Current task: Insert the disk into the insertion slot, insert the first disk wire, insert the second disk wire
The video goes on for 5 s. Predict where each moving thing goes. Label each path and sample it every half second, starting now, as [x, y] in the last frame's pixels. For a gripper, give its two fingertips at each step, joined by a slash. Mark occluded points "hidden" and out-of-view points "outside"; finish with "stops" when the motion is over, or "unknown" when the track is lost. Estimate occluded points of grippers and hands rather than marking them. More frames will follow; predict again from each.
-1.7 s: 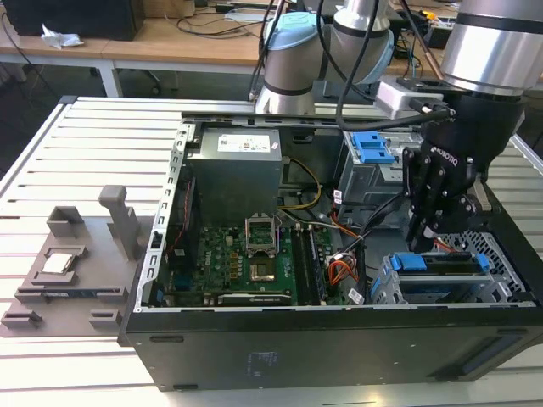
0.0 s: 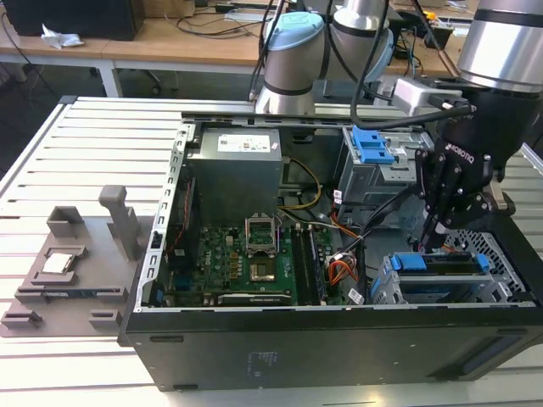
blue SATA cable with black connector: [428, 242] [437, 243] [440, 245] stops
gripper: [434, 238]/[436, 240] [441, 241]/[443, 243] [445, 242]/[447, 245] [447, 244]/[449, 246] [447, 246]/[449, 248] [450, 247]/[452, 249] [450, 251]/[452, 253] [448, 251]/[450, 253] stops

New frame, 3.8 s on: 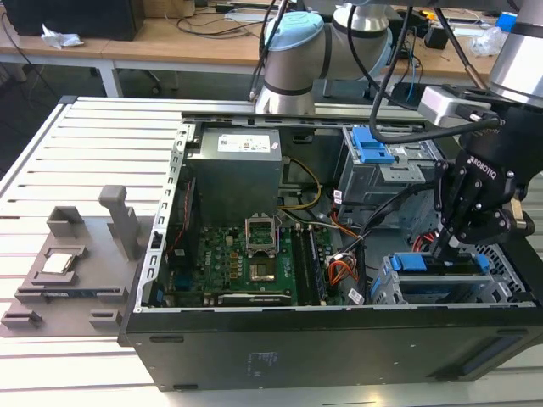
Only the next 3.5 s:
gripper: [446, 251]/[448, 253] [445, 252]/[447, 254] [445, 253]/[447, 255] [447, 249]/[449, 252] [446, 247]/[451, 254] [455, 229]/[460, 234] [450, 222]/[451, 223] [451, 225]/[452, 226]

